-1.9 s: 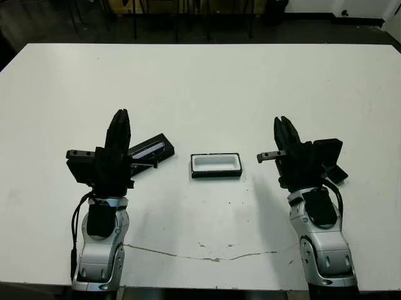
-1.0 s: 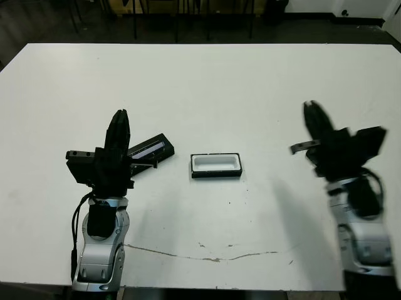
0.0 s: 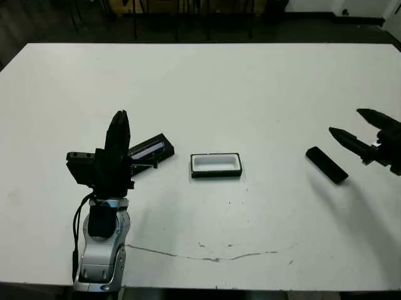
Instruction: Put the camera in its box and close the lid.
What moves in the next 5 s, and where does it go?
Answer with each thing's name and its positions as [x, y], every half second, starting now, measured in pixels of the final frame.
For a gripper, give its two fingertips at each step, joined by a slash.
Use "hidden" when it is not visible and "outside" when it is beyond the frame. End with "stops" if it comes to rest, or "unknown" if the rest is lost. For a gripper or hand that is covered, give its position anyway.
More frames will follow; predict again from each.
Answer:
small black camera: [326, 165] [326, 165] [326, 165] [326, 165] [326, 165] [326, 165] [326, 165] [324, 168] [314, 148] [257, 132] [228, 136]
right gripper: [329, 128]/[357, 109] [327, 139]/[362, 116] [321, 148]/[358, 126] [313, 156]/[348, 137] [312, 160]/[346, 143] [312, 163]/[344, 150] [312, 166]/[331, 155] [312, 170]/[323, 159] [301, 152]/[311, 139] [247, 139]/[252, 122] [222, 145]/[222, 127]

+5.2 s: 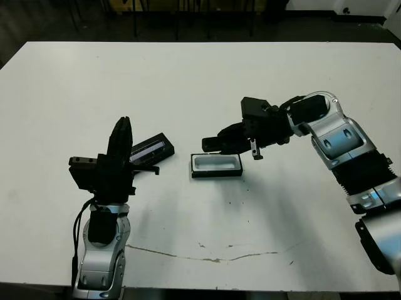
small black camera: [225, 143] [223, 151] [219, 157] [218, 158] [216, 161] stops
right gripper: [219, 152]/[217, 135] [219, 161]/[216, 144] [214, 166]/[211, 149] [213, 166]/[211, 150] [212, 169]/[209, 153] [212, 169]/[210, 153] [210, 168]/[207, 152] [206, 167]/[205, 152] [207, 169]/[206, 152] [214, 168]/[206, 133] [220, 114]/[241, 70]

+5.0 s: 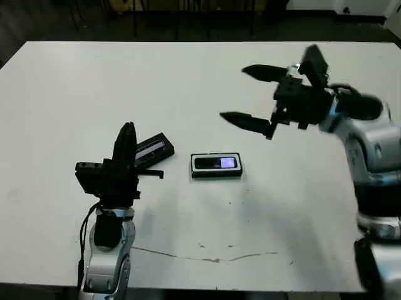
black box lid: [146, 155] [146, 155] [146, 155] [146, 155] [146, 155] [146, 155] [146, 155] [146, 155] [148, 157] [154, 161] [150, 136]
left gripper: [127, 122]/[132, 122] [111, 95]/[120, 98] [118, 85]/[135, 101] [133, 101]/[152, 126] [137, 116]/[155, 146] [136, 127]/[154, 160] [134, 137]/[152, 169] [136, 142]/[153, 170] [141, 147]/[156, 170] [145, 151]/[156, 172] [139, 127]/[154, 148]
right gripper: [220, 114]/[241, 70] [256, 118]/[280, 99] [276, 126]/[286, 119] [279, 124]/[284, 120] [279, 123]/[284, 119] [279, 122]/[284, 119] [280, 122]/[285, 119] [281, 123]/[286, 120] stops

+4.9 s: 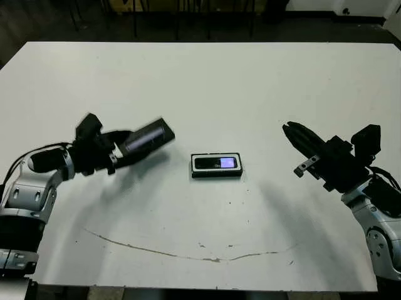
black box lid: [146, 141] [167, 116] [182, 126] [196, 146] [201, 152] [205, 155] [208, 157] [214, 158] [218, 160] [221, 164] [219, 165]
left gripper: [135, 133]/[150, 152] [156, 106]/[168, 131] [171, 117]/[181, 141] [186, 136]/[192, 159] [191, 142]/[198, 166] [193, 146]/[202, 170] [196, 149]/[206, 174] [202, 149]/[212, 175] [208, 150]/[215, 176] [212, 150]/[217, 178] [213, 150]/[213, 181]

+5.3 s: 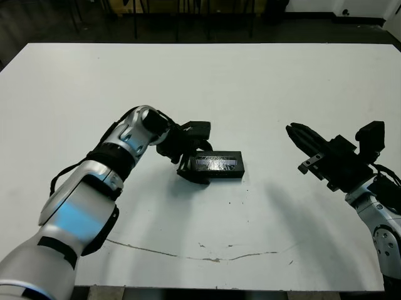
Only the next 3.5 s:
left gripper: [212, 150]/[210, 183] [184, 150]/[181, 187] [133, 101]/[148, 143] [150, 64]/[177, 71] [197, 121]/[208, 122] [199, 126]/[206, 125] [191, 118]/[197, 117] [183, 110]/[188, 109]

